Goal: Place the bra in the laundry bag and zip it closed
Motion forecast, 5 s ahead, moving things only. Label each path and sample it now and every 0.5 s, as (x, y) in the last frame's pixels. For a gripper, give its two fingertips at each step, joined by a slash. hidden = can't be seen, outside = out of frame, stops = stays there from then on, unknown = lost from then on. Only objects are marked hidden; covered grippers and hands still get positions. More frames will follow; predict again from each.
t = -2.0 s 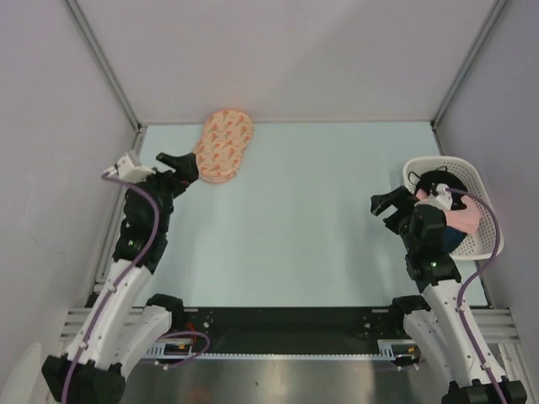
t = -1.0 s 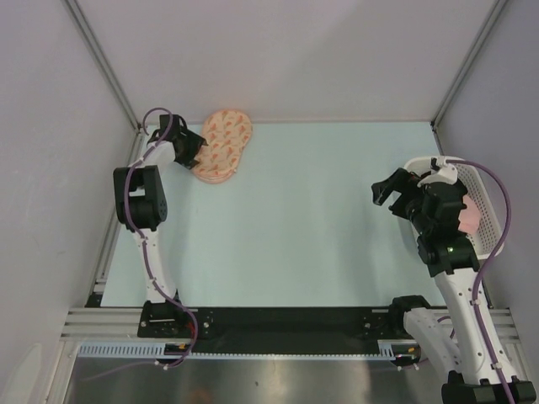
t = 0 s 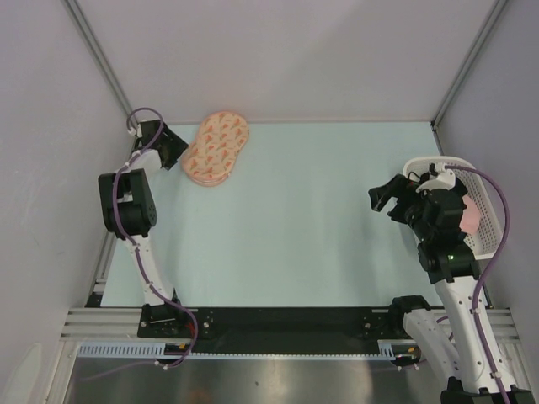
pink patterned laundry bag: (216, 149) (219, 147) (216, 143) (234, 166) (250, 179) stops
black bra: (440, 188) (440, 188) (440, 188) (440, 188) (440, 188) (440, 188) (440, 188) (408, 156) (349, 191) (298, 264) (281, 288)
robot's left gripper: (177, 160)/(187, 147) (186, 161)/(188, 158) (186, 139)/(186, 139) (272, 171)/(278, 173) (270, 223)/(293, 230) (254, 262)/(269, 269) (250, 265)/(267, 271) (246, 253)/(264, 257) (228, 236)/(249, 239) (220, 240)/(242, 243) (239, 259)/(261, 263)
robot's right gripper: (372, 190)/(398, 199) (372, 192)/(398, 200) (372, 194)/(398, 203) (392, 188)/(419, 206) (415, 187)/(440, 207) (445, 181)/(461, 201) (450, 183)/(457, 196) (439, 151)/(439, 151) (347, 162)/(347, 162) (301, 275)/(301, 275) (275, 287)/(295, 284)

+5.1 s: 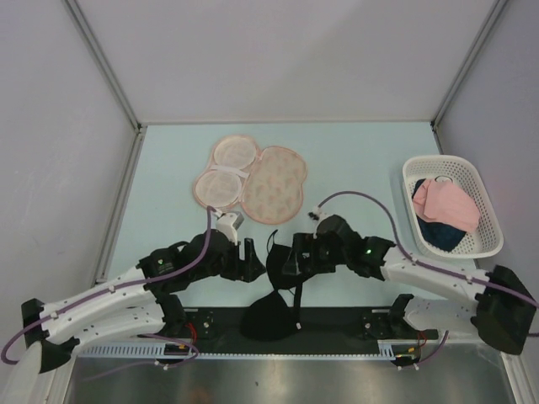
black bra: (278, 292) (279, 291) (280, 288) (298, 264) (304, 264) (304, 264) (302, 263) (302, 267) (303, 269) (302, 267) (290, 256)
robot's left gripper: (245, 264)/(264, 268) (242, 305)/(261, 303) (241, 291)/(259, 288) (243, 278)/(265, 276) (252, 276)/(272, 268) (255, 278)/(275, 270) (249, 259)/(268, 255) (245, 259)/(264, 257) (253, 277)/(271, 268) (267, 270)/(268, 269) (266, 229)/(266, 229)
robot's right gripper: (283, 271)/(305, 270) (300, 244)/(321, 244) (287, 260)/(300, 254) (321, 243)/(338, 245) (326, 244)/(350, 249) (323, 245)/(345, 247) (327, 249)/(332, 249) (327, 255)/(329, 255) (327, 256)/(329, 257) (326, 257)/(328, 257) (313, 273)/(315, 273)

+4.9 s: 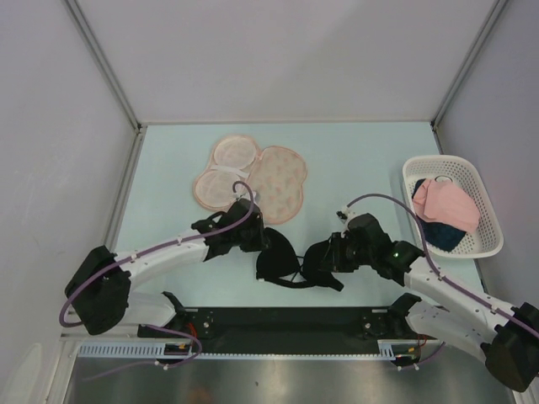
black bra: (297, 262) (273, 243) (255, 271) stops
robot's left gripper: (269, 244)/(269, 244) (257, 202)/(257, 202) (235, 231)/(247, 238) (220, 186)/(237, 186) (227, 202)/(241, 201) (219, 186)/(223, 185) (222, 206)/(226, 204) (205, 203)/(224, 194) (211, 259)/(220, 246) (212, 268)/(218, 255) (216, 255)/(216, 255)
robot's right gripper: (320, 267)/(321, 267) (298, 270)/(299, 270) (275, 294)/(296, 291) (291, 232)/(314, 234) (294, 241)/(309, 243) (268, 204)/(273, 205) (283, 203)/(289, 205) (282, 210)/(301, 210) (281, 240)/(305, 235) (285, 246)/(308, 242) (282, 251)/(305, 246)

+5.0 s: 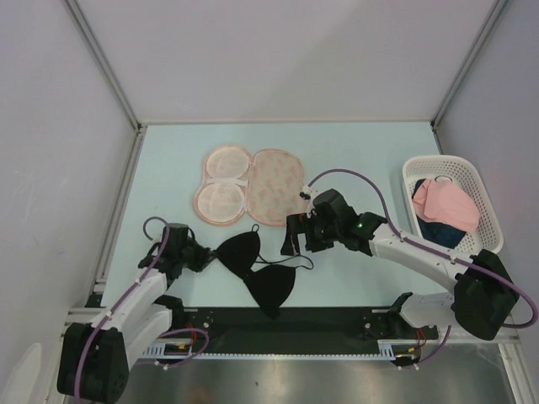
black bra: (257, 271) (229, 229) (256, 218) (251, 223) (259, 225) (262, 234) (264, 239) (261, 247) (262, 241) (246, 167) (234, 159)
robot's left gripper: (215, 254)/(215, 254) (226, 192)/(226, 192) (237, 199)/(237, 199) (240, 207)/(240, 207) (220, 226)/(232, 218) (224, 259)/(236, 239) (222, 259)/(234, 237) (226, 254)/(237, 233) (237, 242)/(237, 242) (234, 148)/(234, 148) (243, 137)/(243, 137)
robot's right gripper: (282, 251)/(305, 246) (277, 242)/(294, 233) (256, 191)/(265, 164) (243, 225)/(243, 212) (249, 217)/(249, 217) (254, 223)/(254, 223) (255, 230)/(255, 230) (251, 235)/(251, 235) (247, 243)/(247, 243) (252, 191)/(252, 191) (237, 172)/(237, 172)

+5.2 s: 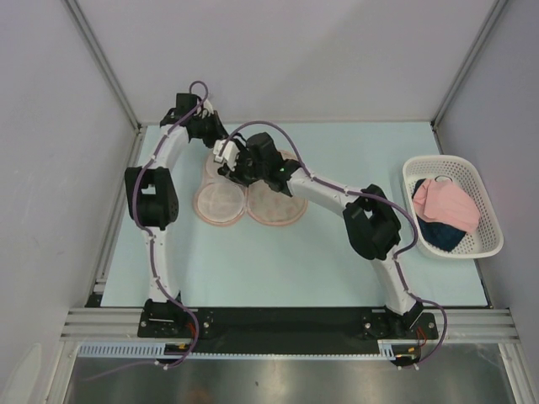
pink patterned laundry bag: (251, 186) (251, 186) (251, 186) (251, 186) (251, 186) (255, 186) (263, 187) (268, 187) (267, 188) (259, 191) (246, 195)
black bra: (229, 158) (224, 172) (227, 181) (228, 181) (228, 181) (233, 181) (241, 183) (247, 184) (252, 184) (250, 186) (240, 190)
robot's left gripper: (234, 144)/(234, 144) (224, 153)/(224, 153) (179, 156)/(203, 147) (189, 210)/(209, 198) (198, 212)/(211, 202) (196, 218)/(212, 204) (268, 202)/(291, 213) (290, 200)/(312, 216) (307, 199)/(307, 199) (255, 191)/(255, 191) (214, 205)/(214, 205)
robot's right gripper: (227, 176)/(227, 176) (215, 185)/(215, 185) (216, 220)/(230, 203) (296, 180)/(317, 188) (299, 200)/(314, 204) (309, 205)/(309, 205) (317, 191)/(317, 191) (319, 191)/(319, 191) (317, 190)/(319, 191) (324, 183)/(332, 186) (301, 200)/(311, 202)

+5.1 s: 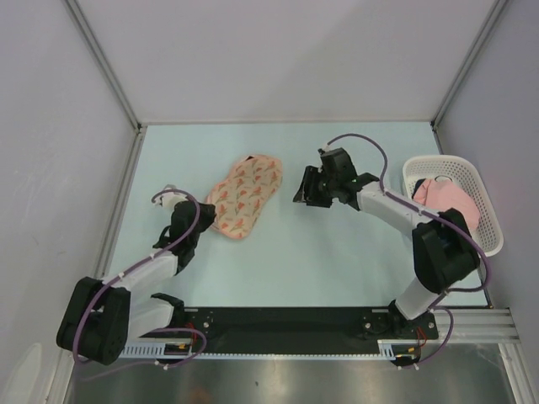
pink patterned laundry bag: (244, 195) (240, 197) (238, 198) (236, 196) (232, 193) (229, 191) (228, 189) (227, 188) (236, 186) (245, 184) (244, 185)
black bra: (239, 190) (235, 191) (232, 190) (231, 189) (227, 187) (225, 185) (225, 185) (224, 187) hidden hidden (238, 190)
robot's left gripper: (212, 206)/(212, 206) (195, 202)/(211, 190) (223, 161)/(239, 161) (231, 178)/(232, 178) (218, 182)/(218, 182) (218, 185)/(218, 185) (218, 185)/(218, 185) (194, 177)/(201, 175) (216, 189)/(232, 190) (245, 232)/(258, 233) (251, 222)/(262, 222)
robot's right gripper: (294, 200)/(307, 203) (265, 195)/(283, 203) (264, 195)/(281, 203) (267, 203)/(285, 211) (263, 208)/(281, 215) (247, 205)/(263, 212) (230, 194)/(242, 202) (225, 197)/(231, 201) (244, 201)/(248, 204) (253, 197)/(256, 201) (249, 195)/(252, 200)

